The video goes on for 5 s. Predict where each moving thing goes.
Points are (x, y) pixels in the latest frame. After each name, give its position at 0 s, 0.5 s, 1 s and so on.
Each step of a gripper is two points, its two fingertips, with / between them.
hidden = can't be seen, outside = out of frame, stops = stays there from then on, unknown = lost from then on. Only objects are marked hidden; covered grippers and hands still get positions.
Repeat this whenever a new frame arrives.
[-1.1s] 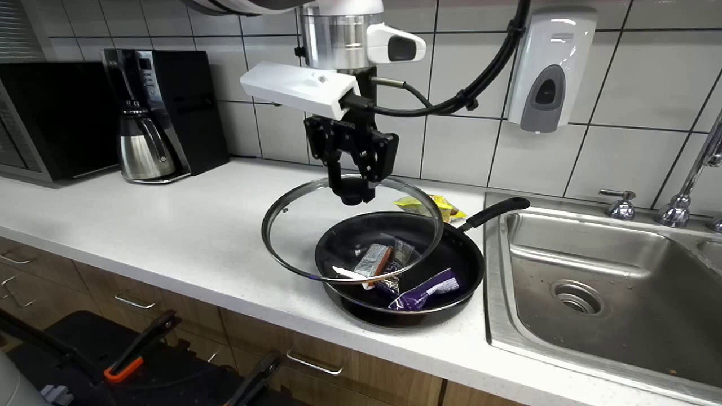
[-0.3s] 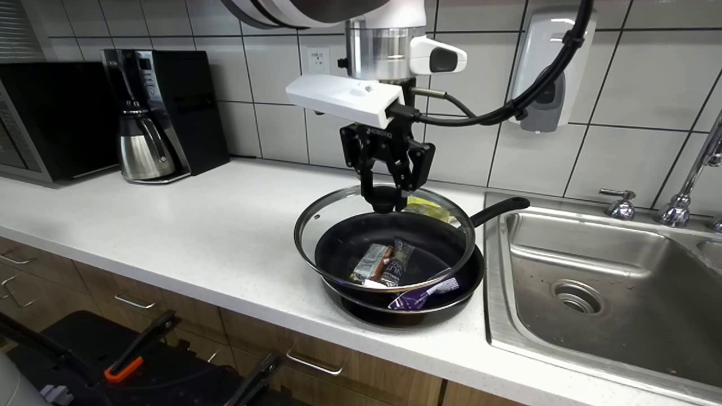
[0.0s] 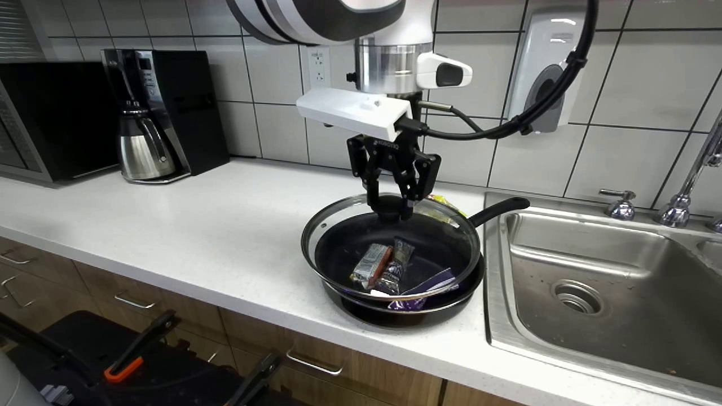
glass lid with black knob: (390, 245) (397, 253) (400, 258) stops
gripper: (406, 217)/(375, 206) (413, 226)/(382, 214) (416, 230)/(385, 219) (419, 229)/(387, 218) (416, 227)/(385, 216) (414, 227)/(383, 216) (415, 229)/(384, 217) (422, 224)/(384, 211) (434, 199)/(386, 186) (413, 181)/(362, 172) (374, 183)/(321, 172)

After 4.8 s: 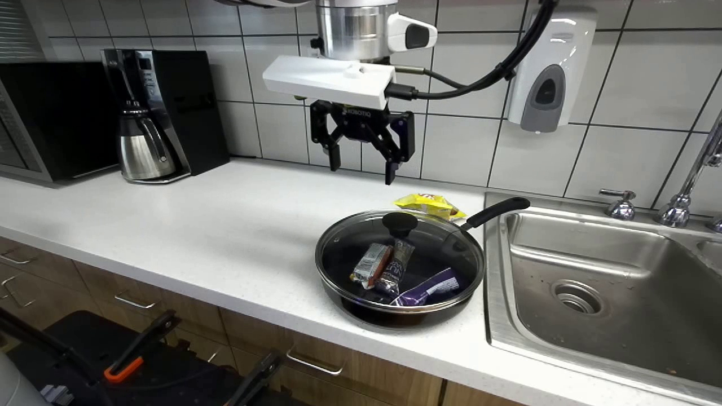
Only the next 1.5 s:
gripper: (389, 181)/(337, 171) (365, 184)/(312, 172) stops

